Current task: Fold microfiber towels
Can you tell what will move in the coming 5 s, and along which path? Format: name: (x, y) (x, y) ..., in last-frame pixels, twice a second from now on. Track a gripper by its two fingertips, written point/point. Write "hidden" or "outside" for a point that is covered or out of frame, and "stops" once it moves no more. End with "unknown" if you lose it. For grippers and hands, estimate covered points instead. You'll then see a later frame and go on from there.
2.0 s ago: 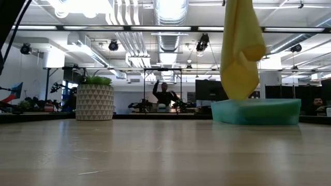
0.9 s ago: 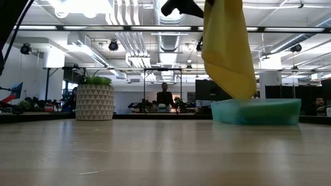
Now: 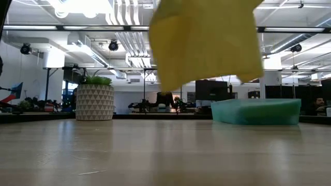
yellow microfiber towel: (206, 30) (155, 68) (103, 106) (123, 108) (142, 111) (142, 116) (142, 120) (143, 120) (132, 104) (120, 93) (108, 88)
robot's left gripper: outside outside outside (133, 110)/(133, 110) (141, 78)/(141, 72) (119, 89)/(117, 91) (127, 111)/(119, 120) (128, 111)/(128, 112) (131, 57)/(131, 57) (130, 26)/(130, 26) (124, 23)/(124, 23)
robot's right gripper: outside outside outside outside (224, 21)/(224, 21) (191, 16)/(191, 16) outside outside (175, 12)/(176, 14) (146, 43)/(154, 54) (139, 73)/(144, 81)

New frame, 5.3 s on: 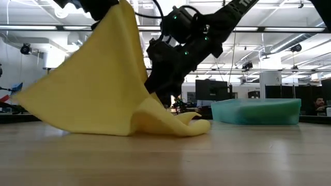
yellow microfiber towel: (101, 86) (93, 82) (86, 78) (128, 75) (203, 73) (282, 92) (297, 98) (255, 84) (245, 75) (250, 69) (249, 62)
robot's left gripper: (119, 7)/(119, 7) outside outside outside outside outside outside outside (230, 5)/outside (235, 2)/outside (230, 22)/(243, 14)
robot's right gripper: (140, 94)/(143, 99) (137, 97)/(139, 101) (140, 112)/(140, 114) (177, 60)/(177, 60) outside outside outside outside outside outside outside

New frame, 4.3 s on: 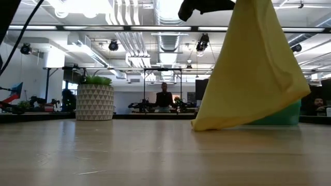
yellow microfiber towel: (250, 71) (250, 64) (257, 58) (280, 53) (275, 50) (269, 57) (232, 70) (195, 83) (167, 97) (175, 116) (184, 136)
robot's left gripper: (233, 7)/outside (235, 14)/(249, 3) (229, 25)/(242, 16) (235, 29)/(249, 20) (235, 42)/(242, 38) (198, 34)/(198, 34) outside outside (66, 64)/(66, 64) (88, 103)/(88, 103) (98, 123)/(98, 123)
robot's right gripper: outside outside outside outside outside outside outside outside outside (272, 105)/(272, 105) (254, 111)/(254, 111)

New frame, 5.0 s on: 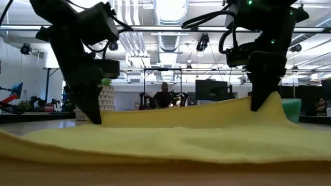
yellow microfiber towel: (184, 136) (182, 137) (180, 138) (178, 138) (178, 138) (178, 138) (178, 138) (178, 139) stops
robot's left gripper: (98, 123)/(98, 123) (101, 119)/(102, 119) (82, 112)/(83, 111) (13, 100)/(4, 82) outside outside (27, 109)/outside outside outside outside outside
robot's right gripper: (254, 111)/(254, 111) (247, 102)/(248, 103) (244, 60)/(247, 67) outside outside outside outside outside outside outside outside

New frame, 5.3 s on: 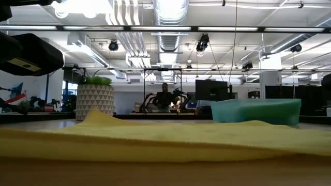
yellow microfiber towel: (175, 139) (174, 110) (175, 107) (178, 121) (181, 121) (186, 119) (188, 122) (190, 125) (191, 127) (190, 128) (156, 132)
robot's left gripper: outside outside (49, 68)/(49, 68) (86, 80)/(86, 80) (81, 90)/(81, 90) (88, 94)/(88, 94) (101, 102)/(101, 102) (95, 109)/(95, 110) (107, 89)/(109, 85) (110, 127)/(110, 127) (80, 127)/(80, 127)
robot's right gripper: outside outside outside outside (301, 90)/(301, 90) (277, 96)/(277, 96) (273, 100)/(273, 100) (267, 103)/(266, 103) (257, 63)/(257, 69) (302, 55)/(301, 64) (292, 109)/(293, 111)

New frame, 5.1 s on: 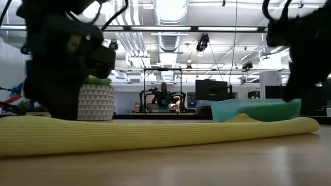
yellow microfiber towel: (147, 133) (147, 133) (147, 133) (147, 133) (146, 133) (145, 133) (113, 136) (88, 136) (82, 136) stops
robot's left gripper: (74, 128)/(74, 128) (136, 67)/(136, 67) (217, 85)/(217, 85) (235, 118)/(235, 118) (213, 116)/(213, 116) (246, 126)/(246, 126) (178, 139)/(178, 139) (140, 116)/(140, 116) (124, 76)/(124, 76) (15, 85)/(15, 85) outside
robot's right gripper: (285, 100)/(286, 103) (271, 46)/(270, 53) outside outside outside outside outside outside outside (201, 6)/(178, 26) (167, 115)/(136, 99)

